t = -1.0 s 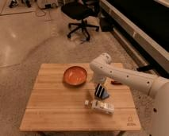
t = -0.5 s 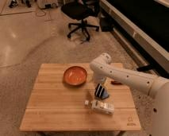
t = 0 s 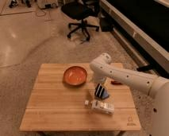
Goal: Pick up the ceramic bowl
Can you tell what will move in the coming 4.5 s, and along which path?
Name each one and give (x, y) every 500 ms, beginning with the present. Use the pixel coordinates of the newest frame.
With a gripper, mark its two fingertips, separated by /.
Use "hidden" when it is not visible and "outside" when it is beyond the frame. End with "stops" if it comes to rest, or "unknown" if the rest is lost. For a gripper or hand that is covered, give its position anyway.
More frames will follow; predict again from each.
orange ceramic bowl: (75, 76) (75, 76) (75, 76) (75, 76) (75, 76) (75, 76) (75, 76) (75, 76) (73, 75) (71, 74)
robot's right gripper: (104, 88)/(88, 81) (104, 88)/(88, 81) (104, 88)/(88, 81) (100, 86)/(84, 80) (90, 82)/(75, 78) (89, 82)/(74, 77) (88, 85)/(77, 81) (83, 81)/(80, 80) (81, 80)/(80, 79) (80, 76)/(79, 76)

